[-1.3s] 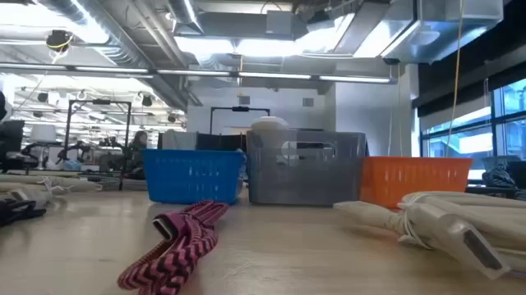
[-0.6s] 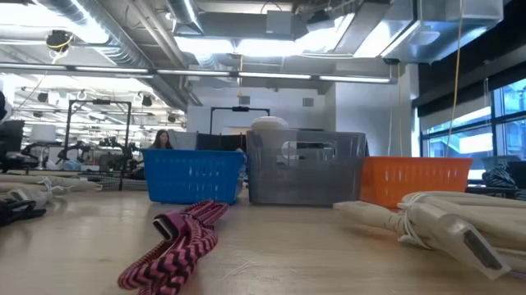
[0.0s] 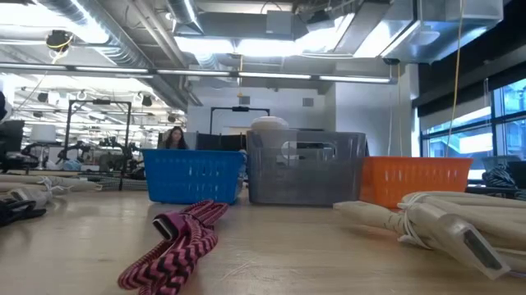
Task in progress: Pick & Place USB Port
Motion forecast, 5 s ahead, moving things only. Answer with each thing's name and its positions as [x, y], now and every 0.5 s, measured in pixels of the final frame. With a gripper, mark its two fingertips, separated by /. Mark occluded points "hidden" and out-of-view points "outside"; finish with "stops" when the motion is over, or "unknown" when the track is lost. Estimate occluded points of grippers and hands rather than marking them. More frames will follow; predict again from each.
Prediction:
orange basket: [415, 182] [415, 182] [415, 182] [415, 182] [415, 182] [415, 182] [415, 182] [415, 182] [415, 182] [419, 182] [427, 182]
robot's right gripper: outside outside [427, 48]/[429, 48] [431, 72]/[433, 72] [423, 112]/[425, 111] [433, 150]/[433, 148] [412, 154]/[419, 155] [416, 187]/[421, 184] [417, 198]/[419, 196] [418, 190]/[419, 189] [406, 144]/[407, 143]

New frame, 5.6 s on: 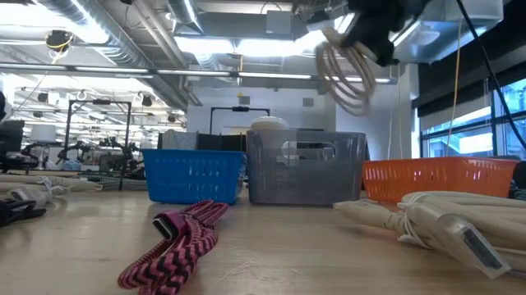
beige coiled cable: [345, 72] [307, 57] [280, 92] [274, 130] [276, 145] [266, 146] [267, 149] [281, 155] [292, 161] stops
blue basket: [194, 176] [194, 176] [194, 176] [194, 176] [194, 176] [191, 176] [187, 176] stops
robot's left gripper: outside outside outside outside outside outside [175, 4]/[175, 4] [156, 71]/[156, 70] [130, 125]/[133, 124] [120, 156]/[121, 157] [117, 179]/[117, 182]
robot's right gripper: [339, 47]/[339, 51] [301, 19]/[301, 26] [263, 62]/[265, 69] [255, 104]/[257, 110] [261, 125]/[263, 130] [251, 100]/[261, 128] [300, 47]/[305, 72] [351, 32]/[359, 47] [355, 29]/[361, 43] [359, 34]/[364, 46] [360, 36]/[365, 48]

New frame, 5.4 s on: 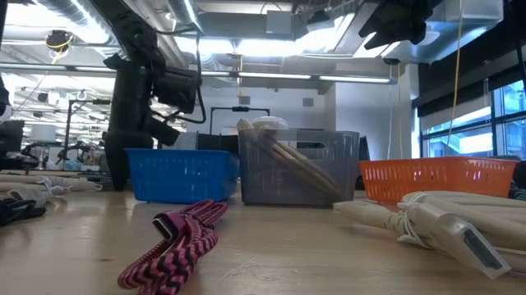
black and white braided cable: [117, 183] [140, 141] hidden [273, 7] [299, 9] [310, 10] [351, 46] [402, 92] [408, 127] [395, 144] [373, 145]
orange basket: [436, 183] [436, 183] [436, 183] [436, 183] [436, 183] [436, 183] [436, 183] [436, 183] [436, 183] [436, 183] [426, 183]
robot's left gripper: [115, 189]/[115, 190] [135, 147]/[135, 147] [235, 18]/[234, 17] outside outside outside [313, 14]/[311, 3] [271, 47]/[272, 39] [266, 45]/[267, 38] stops
robot's right gripper: [360, 36]/[365, 48] [360, 36]/[365, 48] [346, 13]/[351, 28] outside outside outside [338, 5]/[338, 6] [385, 84]/[386, 85] [392, 123]/[393, 124] [385, 141]/[386, 142] [354, 139]/[355, 140]

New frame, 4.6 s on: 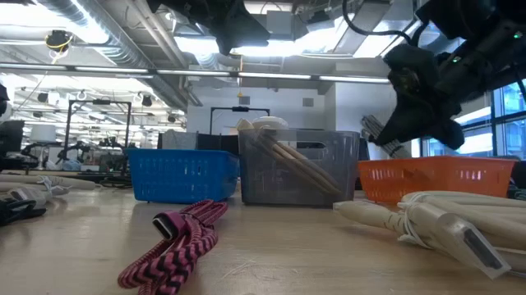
black and white braided cable: [391, 147] [368, 144] [380, 154] [383, 156] [383, 170] stops
orange basket: [436, 183] [423, 183] stops
robot's left gripper: [266, 45]/[267, 38] [267, 45]/[267, 38] [265, 47]/[266, 40] [266, 46]/[267, 39] [266, 47]/[266, 40] [262, 52]/[263, 45] [262, 52]/[263, 45] [261, 54]/[261, 47] [260, 56]/[260, 49] [260, 54]/[261, 48] outside
robot's right gripper: [378, 142]/[379, 144] [354, 138]/[355, 139] [375, 156]/[376, 157] [367, 147]/[373, 155] [370, 140]/[378, 150] [447, 157]/[457, 162] [473, 180]/[483, 182] [479, 199]/[489, 200] [481, 197]/[482, 197] [429, 101]/[429, 101] outside

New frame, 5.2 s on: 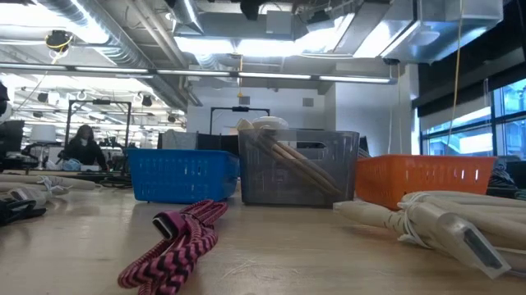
small black cable: hidden hidden hidden hidden [226, 45] [206, 98] [199, 137] [192, 168] [189, 182] [186, 189] [186, 190]
robot's left gripper: outside outside outside outside [231, 45]/[232, 44] [210, 104]/[212, 103] [207, 117]/[208, 115] [206, 161]/[208, 159] [203, 171]/[209, 166] [210, 162]/[223, 148] [215, 90]/[222, 76]
robot's right gripper: outside outside outside outside [378, 12]/[382, 14] [403, 29]/[407, 30] stops

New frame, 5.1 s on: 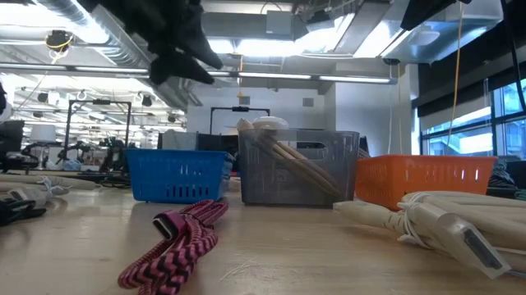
robot's left gripper: [212, 81]/[219, 69] [196, 55]/[204, 49] [196, 55]/[203, 49] [195, 55]/[203, 49] [196, 55]/[203, 50] [191, 62]/[197, 59] [173, 135]/[172, 140] [186, 162]/[177, 170] [180, 182]/[170, 185] [184, 153]/[184, 153] [220, 37]/[220, 37]
robot's right gripper: [403, 29]/[406, 30] [371, 68]/[375, 70] [332, 85]/[334, 88] [322, 138]/[325, 140] [319, 152]/[325, 154] [308, 154]/[319, 159] [339, 112]/[347, 114] [350, 67]/[358, 71] [352, 68]/[359, 71] [353, 69]/[359, 71] [333, 52]/[339, 56]

